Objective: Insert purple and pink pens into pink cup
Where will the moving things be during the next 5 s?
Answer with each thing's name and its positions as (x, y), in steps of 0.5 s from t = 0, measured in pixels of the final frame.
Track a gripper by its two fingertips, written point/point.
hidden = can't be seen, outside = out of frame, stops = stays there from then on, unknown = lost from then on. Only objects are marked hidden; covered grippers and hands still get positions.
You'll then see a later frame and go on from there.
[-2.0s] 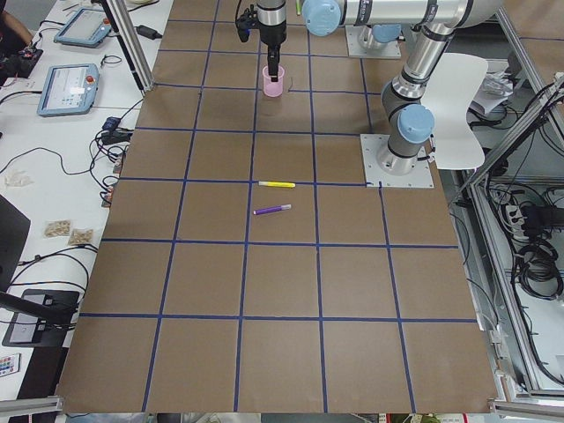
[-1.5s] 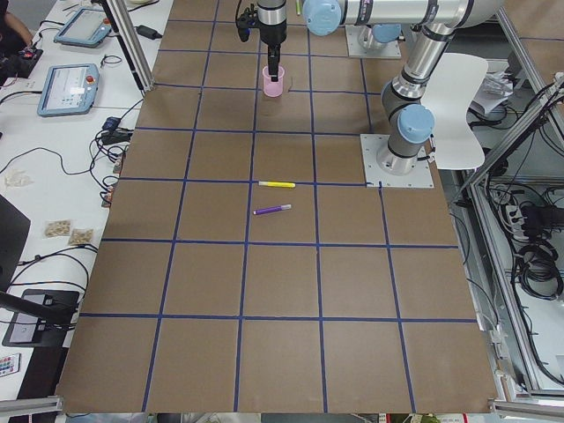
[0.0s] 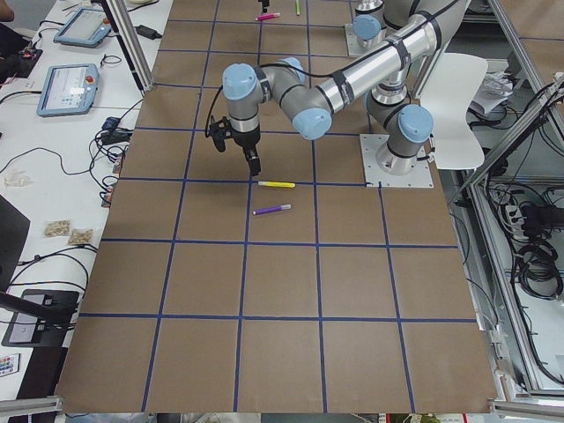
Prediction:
purple pen: (271, 210) (271, 210) (271, 210) (271, 209) (270, 208) (269, 208) (261, 198) (247, 182) (235, 165) (231, 141) (228, 117)
pink pen: (268, 17) (268, 17) (268, 17) (266, 19) (258, 28) (251, 36) (252, 44) (260, 52) (267, 59) hidden hidden
left gripper: (255, 175)/(258, 170) (256, 193)/(258, 185) (258, 210)/(257, 199) (259, 221)/(256, 210) (257, 219)/(255, 209) (256, 216)/(254, 209) (247, 205)/(246, 199) (232, 187)/(232, 181) (218, 168)/(219, 163) (215, 143)/(216, 138) (212, 118)/(213, 113)
right gripper: (265, 13)/(264, 8) (264, 16)/(263, 11) (262, 18)/(261, 14) (259, 22)/(258, 18) (251, 29)/(252, 24) (244, 35)/(245, 31) (245, 42)/(247, 38) (254, 50)/(255, 45) (261, 56)/(263, 52) outside outside

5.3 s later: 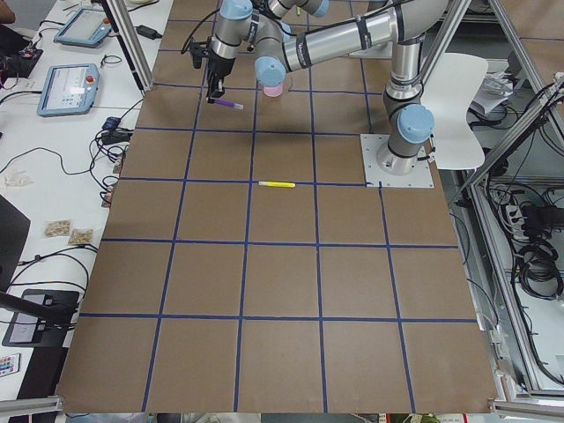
purple pen: (226, 103) (243, 85) (260, 67) (268, 67) (274, 70) (274, 75) (274, 80) stops
left gripper: (210, 103)/(211, 98) (228, 84)/(230, 80) (247, 66)/(249, 62) (256, 66)/(258, 62) (262, 69)/(265, 65) (262, 69)/(265, 64) (261, 68)/(265, 63) (264, 75)/(266, 70) (266, 82)/(267, 77) (270, 86)/(270, 80) (274, 82)/(274, 77)

